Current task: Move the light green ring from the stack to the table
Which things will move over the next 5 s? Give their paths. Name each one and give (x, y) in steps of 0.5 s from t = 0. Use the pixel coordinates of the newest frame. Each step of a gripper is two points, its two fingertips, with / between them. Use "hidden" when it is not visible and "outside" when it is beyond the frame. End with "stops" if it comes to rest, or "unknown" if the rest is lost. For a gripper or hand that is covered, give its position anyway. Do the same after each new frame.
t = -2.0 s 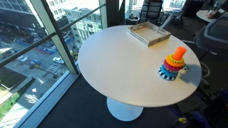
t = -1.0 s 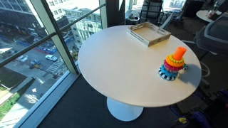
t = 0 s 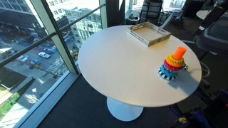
gripper: (205, 27)/(197, 34) (199, 36)/(191, 44) (198, 38)/(189, 46) (197, 42)/(189, 50) (193, 49)/(184, 56) (188, 53)/(179, 59) (184, 54)/(176, 61) (183, 55)/(174, 62) (184, 56)/(175, 62) (183, 57)/(175, 62) (182, 57)/(174, 62)

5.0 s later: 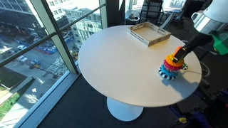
light green ring: (177, 58) (177, 54) (180, 44) (187, 39) (191, 41) (191, 51) (188, 55) (185, 58) (183, 61) (182, 62) (181, 63)
gripper: (182, 57)/(174, 62) (182, 54)/(175, 59) (185, 44)/(177, 49) (192, 35)/(183, 39) (199, 41)/(190, 43) (197, 52)/(188, 54) (192, 56)/(183, 58) (189, 58)/(181, 61) (188, 61)/(180, 64) (188, 61)/(178, 64) (193, 58)/(182, 63)

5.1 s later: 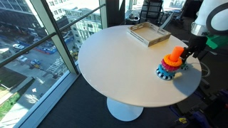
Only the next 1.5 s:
gripper: (194, 58)/(183, 62) (205, 51)/(193, 56) (212, 41)/(200, 48) (215, 31)/(203, 39)

